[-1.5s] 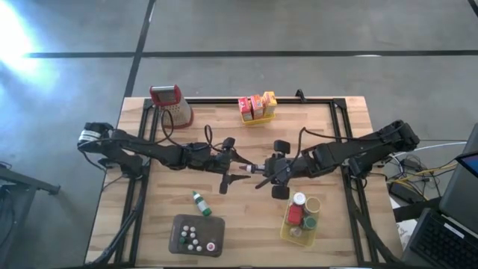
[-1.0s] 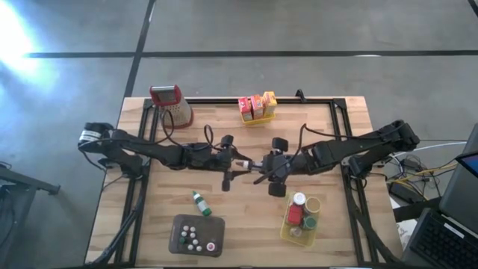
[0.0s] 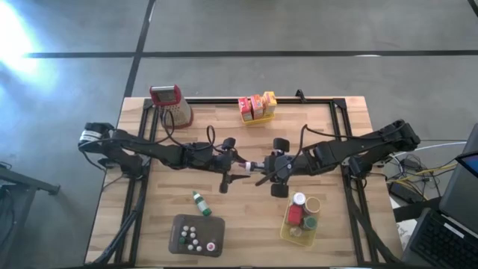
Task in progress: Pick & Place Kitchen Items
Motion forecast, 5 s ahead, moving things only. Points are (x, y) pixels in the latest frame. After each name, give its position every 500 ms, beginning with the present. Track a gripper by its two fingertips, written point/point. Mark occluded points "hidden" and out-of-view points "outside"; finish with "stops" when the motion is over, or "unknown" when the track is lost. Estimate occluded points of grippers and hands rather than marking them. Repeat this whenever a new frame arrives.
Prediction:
brown squeeze bottle: (256, 167) (256, 166) (256, 166) (255, 166) (255, 165) (255, 165) (253, 166) (251, 168) (232, 182) (212, 197) (206, 217)
robot's left gripper: (252, 165)/(251, 176) (251, 163)/(249, 175) (249, 160)/(248, 171) (250, 161)/(249, 172) (250, 159)/(249, 171) (250, 161)/(249, 168) (250, 161)/(249, 168) (245, 162)/(244, 169) (221, 172)/(220, 178) (210, 189)/(208, 196) (206, 207)/(203, 214)
robot's right gripper: (262, 171)/(262, 164) (263, 171)/(264, 164) (262, 171)/(263, 164) (260, 171)/(261, 164) (260, 170)/(260, 162) (260, 170)/(261, 162) (260, 170)/(261, 161) (283, 170)/(285, 154) (315, 156)/(317, 140) (335, 153)/(335, 142) (342, 150)/(341, 141)

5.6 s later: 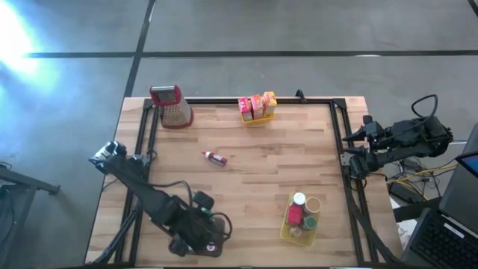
robot's left gripper: (203, 224)/(199, 230) (203, 229)/(200, 235) (204, 231)/(201, 237) (203, 234)/(200, 241) (203, 237)/(200, 242) (203, 237)/(199, 243) (203, 236)/(198, 243) (207, 232)/(202, 240) (208, 233)/(203, 243) (225, 200)/(224, 210) (220, 157)/(221, 164)

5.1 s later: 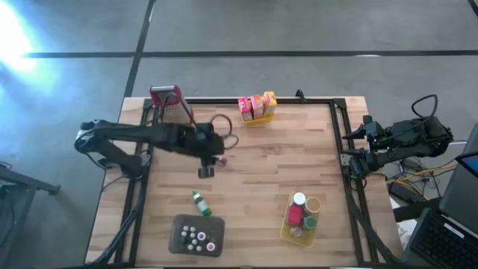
red squeeze bottle: (216, 158) (216, 158) (216, 158) (216, 160) (218, 162) (221, 165) (226, 167) (229, 172) (234, 179) (237, 183) (242, 185)
robot's left gripper: (219, 151)/(219, 158) (209, 140)/(209, 146) (212, 142)/(211, 148) (208, 150)/(206, 155) (209, 153)/(207, 158) (215, 156)/(212, 161) (218, 156)/(216, 161) (221, 162)/(219, 166) (222, 173)/(222, 174) (224, 182)/(224, 183) (229, 184)/(228, 186)
robot's right gripper: (342, 152)/(341, 139) (342, 153)/(341, 138) (342, 154)/(341, 137) (342, 153)/(341, 138) (342, 152)/(341, 139) (342, 151)/(341, 140) (342, 151)/(341, 140) (342, 152)/(341, 139) (342, 153)/(341, 138) (342, 154)/(341, 137) (338, 141)/(338, 127)

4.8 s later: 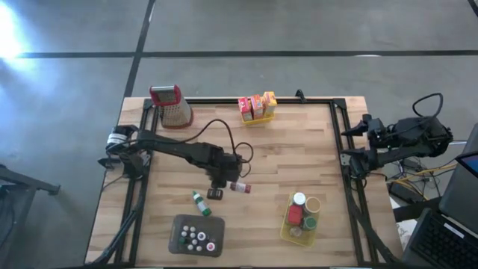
red squeeze bottle: (238, 187) (248, 183) (256, 180) (261, 175) (263, 172) stops
robot's left gripper: (224, 184)/(224, 185) (235, 183)/(235, 184) (240, 181)/(240, 183) (247, 175)/(247, 176) (249, 173)/(249, 175) (249, 173)/(249, 175) (250, 173)/(250, 175) (250, 173)/(250, 175) (250, 171)/(250, 178) (230, 153)/(231, 163) (237, 162)/(238, 172)
robot's right gripper: (341, 152)/(340, 136) (325, 144)/(326, 130) (296, 167)/(294, 154) (283, 176)/(282, 161) (272, 180)/(271, 163) (269, 177)/(268, 165) stops

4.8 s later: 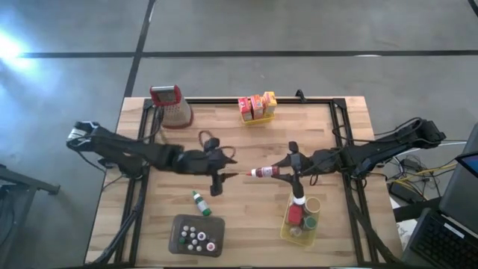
robot's left gripper: (237, 161)/(238, 171) (234, 165)/(234, 176) (247, 168)/(247, 179) (251, 167)/(251, 178) (249, 158)/(250, 169) (251, 162)/(252, 173) (253, 165)/(253, 176) (253, 164)/(254, 175) stops

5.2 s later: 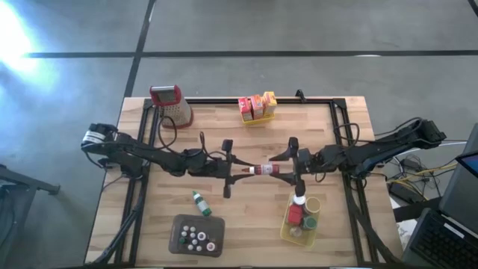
red squeeze bottle: (263, 170) (247, 173) (226, 185) (214, 197) (210, 207) hidden hidden hidden hidden hidden hidden
robot's left gripper: (255, 166)/(255, 172) (243, 169)/(242, 175) (216, 175)/(216, 182) (210, 191)/(210, 197) (207, 202)/(205, 209) (208, 207)/(206, 214) (210, 215)/(208, 221) (207, 214)/(205, 221) (204, 215)/(203, 222) (199, 215)/(199, 221) (197, 218)/(196, 224)
robot's right gripper: (270, 174)/(269, 161) (297, 158)/(299, 139) (313, 151)/(314, 132) (323, 142)/(328, 128) stops

